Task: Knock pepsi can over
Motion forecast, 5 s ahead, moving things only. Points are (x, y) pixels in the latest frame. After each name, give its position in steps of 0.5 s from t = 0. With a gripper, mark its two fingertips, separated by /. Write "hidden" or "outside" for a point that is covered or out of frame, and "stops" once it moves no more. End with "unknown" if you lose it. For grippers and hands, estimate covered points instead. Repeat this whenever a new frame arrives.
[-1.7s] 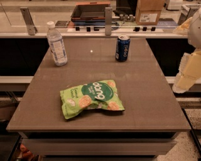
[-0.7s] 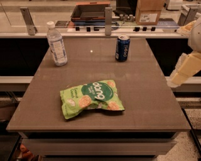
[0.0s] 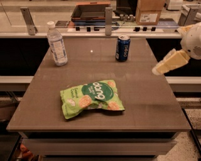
robot gripper with yellow fingers: (154, 71)/(178, 30) (144, 53)/(172, 21) (135, 46)/(161, 20) (127, 45)/(149, 23) (120, 48)/(139, 28) (115, 51)/(133, 31) (116, 50)/(134, 31) (117, 49)/(135, 31) (117, 50)/(134, 34) (117, 52)/(134, 36) (117, 51)/(132, 38)

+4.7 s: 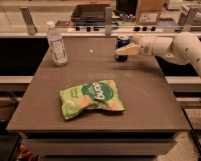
blue pepsi can: (122, 48) (122, 48) (122, 48) (122, 48) (121, 48) (121, 45) (122, 39) (126, 39) (130, 40) (131, 44) (130, 49)
robot gripper with yellow fingers: (117, 52)/(134, 37) (117, 51)/(130, 38) (116, 49)/(127, 40) (115, 48)/(124, 41) (114, 48)/(122, 42) (114, 45)/(122, 39) (115, 40)/(122, 33) (118, 40)/(125, 33) (122, 43)/(128, 35) (123, 48)/(129, 40) (122, 53)/(128, 46)

